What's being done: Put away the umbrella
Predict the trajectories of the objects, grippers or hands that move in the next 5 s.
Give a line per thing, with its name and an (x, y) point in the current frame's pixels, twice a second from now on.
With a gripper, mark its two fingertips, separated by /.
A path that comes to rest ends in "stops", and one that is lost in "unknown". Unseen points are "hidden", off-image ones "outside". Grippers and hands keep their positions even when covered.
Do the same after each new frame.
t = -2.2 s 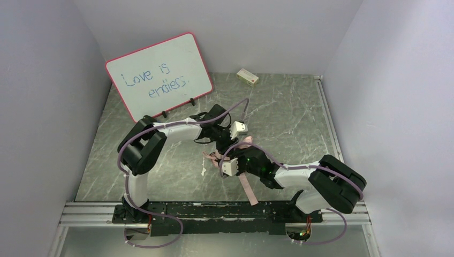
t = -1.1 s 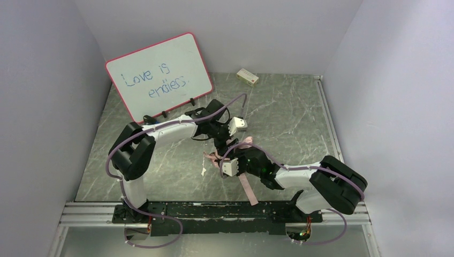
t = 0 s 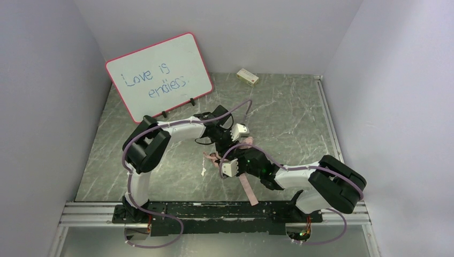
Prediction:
pink folded umbrella: (233, 152) (235, 153) (235, 155) (233, 154) (231, 150) (229, 146) stops
robot's left gripper: (232, 155)/(233, 161) (234, 157)/(235, 164) (233, 156)/(235, 163) (231, 152)/(233, 160) (227, 145)/(229, 153) (222, 140)/(226, 148) stops
robot's right gripper: (235, 157)/(235, 151) (238, 161)/(238, 152) (239, 165)/(239, 154) (244, 144)/(252, 135) (255, 150)/(265, 149) (252, 161)/(263, 162) (246, 166)/(256, 166) (237, 171)/(248, 170) (236, 170)/(246, 169) (244, 171)/(244, 171) (242, 178)/(242, 178)

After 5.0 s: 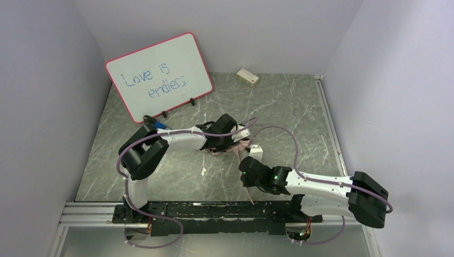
robot's right gripper: (242, 178)/(242, 178) (234, 183)/(234, 183) (232, 193)/(232, 193) (236, 200)/(236, 200) (231, 206)/(237, 196) (234, 194)/(244, 189) (247, 157)/(256, 159) (243, 151)/(250, 152) (241, 160)/(244, 160) (235, 162)/(243, 162) (231, 160)/(237, 160)

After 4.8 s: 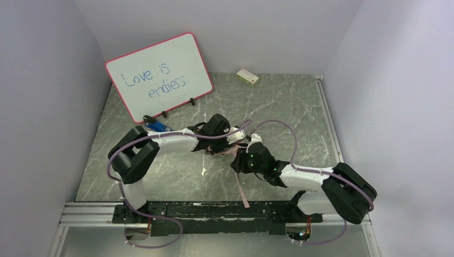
robot's right gripper: (231, 164)/(239, 163) (235, 160)/(235, 160) (230, 166)/(231, 166) (229, 173)/(229, 173) (233, 176)/(233, 176) (230, 182)/(233, 181) (235, 184)/(235, 184) (237, 183)/(241, 183) (245, 186)/(247, 186) (248, 188)/(248, 188) (240, 190)/(240, 190)

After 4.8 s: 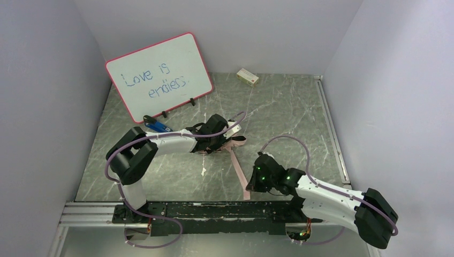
pink folded umbrella: (221, 142) (222, 143) (225, 145) (227, 145) (228, 146) (229, 148) (230, 150) (231, 153) (232, 154) stops
robot's left gripper: (214, 136)/(219, 144) (215, 136)/(219, 144) (218, 138)/(222, 146) (220, 139)/(224, 147) (222, 141)/(225, 149) (223, 142)/(226, 150) (226, 146)/(227, 153) (228, 150)/(228, 156) stops
robot's right gripper: (247, 188)/(247, 188) (231, 188)/(231, 188) (245, 193)/(245, 193) (248, 179)/(251, 180) (256, 153)/(259, 154) (280, 125)/(290, 130) (252, 101)/(267, 98) (240, 120)/(243, 105) (242, 147)/(240, 132) (238, 157)/(234, 143) (237, 160)/(234, 150)

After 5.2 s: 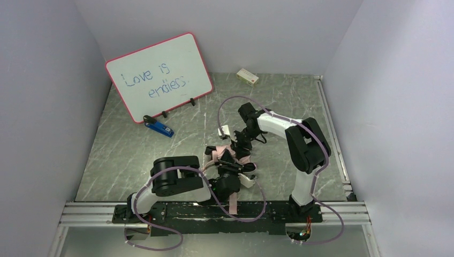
robot's left gripper: (230, 151)/(230, 157) (232, 152)/(232, 161) (232, 158)/(237, 170) (196, 131)/(208, 141) (186, 115)/(198, 123) (208, 123)/(214, 135) (219, 137)/(221, 149) (224, 148)/(224, 158) (224, 149)/(224, 160) (227, 146)/(225, 158) (224, 151)/(223, 163)

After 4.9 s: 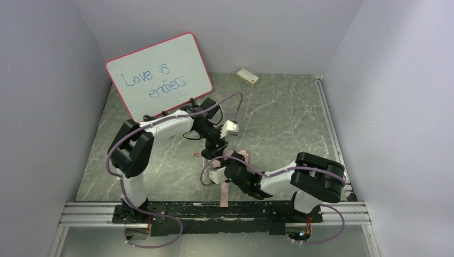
robot's left gripper: (225, 149)/(224, 161) (222, 154)/(222, 166) (222, 156)/(222, 165) (223, 158)/(223, 167) (222, 157)/(223, 166) (222, 157)/(222, 166) (220, 153)/(220, 163) (218, 148)/(218, 158) (217, 142)/(217, 152) stops
robot's right gripper: (234, 161)/(233, 154) (234, 161)/(233, 154) (234, 160)/(233, 154) (235, 162)/(234, 155) (233, 165)/(236, 152) (238, 151)/(250, 140) (257, 138)/(271, 134) (256, 127)/(272, 124) (234, 140)/(243, 129) (233, 150)/(234, 136) (230, 153)/(229, 139)

